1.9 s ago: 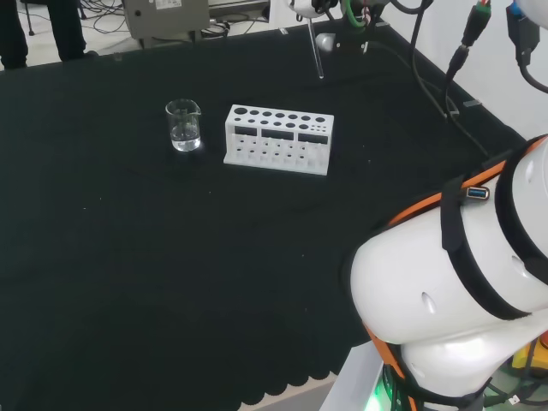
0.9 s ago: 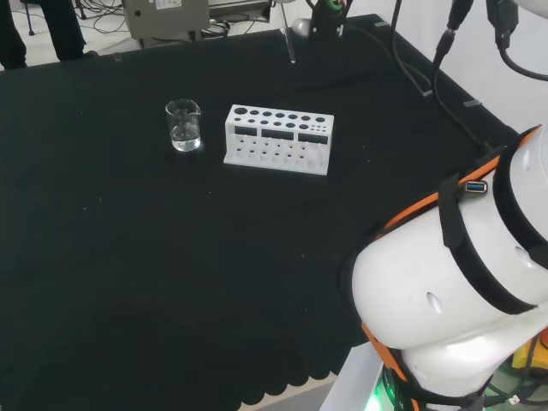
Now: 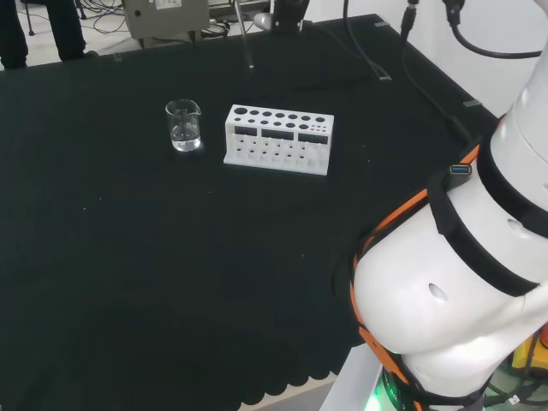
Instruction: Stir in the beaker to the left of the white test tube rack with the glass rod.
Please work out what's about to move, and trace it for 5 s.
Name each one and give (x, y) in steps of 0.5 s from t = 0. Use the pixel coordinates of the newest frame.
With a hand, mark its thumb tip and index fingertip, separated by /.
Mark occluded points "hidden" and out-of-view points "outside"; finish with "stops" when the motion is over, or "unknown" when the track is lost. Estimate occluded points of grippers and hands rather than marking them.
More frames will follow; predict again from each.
glass rod: (241, 22) (222, 24) (210, 30) (197, 39) (182, 46) (176, 55) (173, 64) (170, 71) (174, 83) (181, 92) (179, 93)
five-fingered robot hand: outside (211, 0)/(200, 0) (205, 4)/(194, 2) (192, 10)/(180, 7) (175, 17)/(164, 13) (168, 24)/(156, 21) (165, 32)/(154, 29) (163, 40)/(152, 38) (169, 54)/(158, 52) (178, 64)/(167, 63) (176, 65)/(165, 64)

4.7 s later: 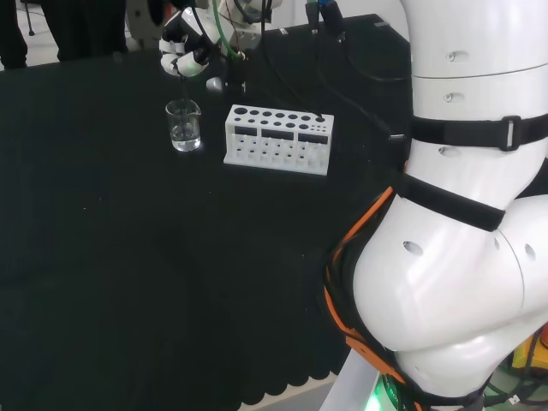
glass rod: (184, 94) (176, 92) (180, 88) (191, 85) (191, 82) (187, 80) (184, 78) (182, 86) (178, 91) (170, 86) (176, 86)
five-fingered robot hand: (181, 67)/(170, 66) (172, 64)/(161, 63) (177, 61)/(166, 60) (192, 59)/(182, 58) (192, 57)/(182, 55) (188, 54)/(177, 53) (183, 51)/(173, 51) (180, 58)/(169, 57) (175, 63)/(164, 61) (166, 59)/(154, 57) (172, 59)/(160, 57)

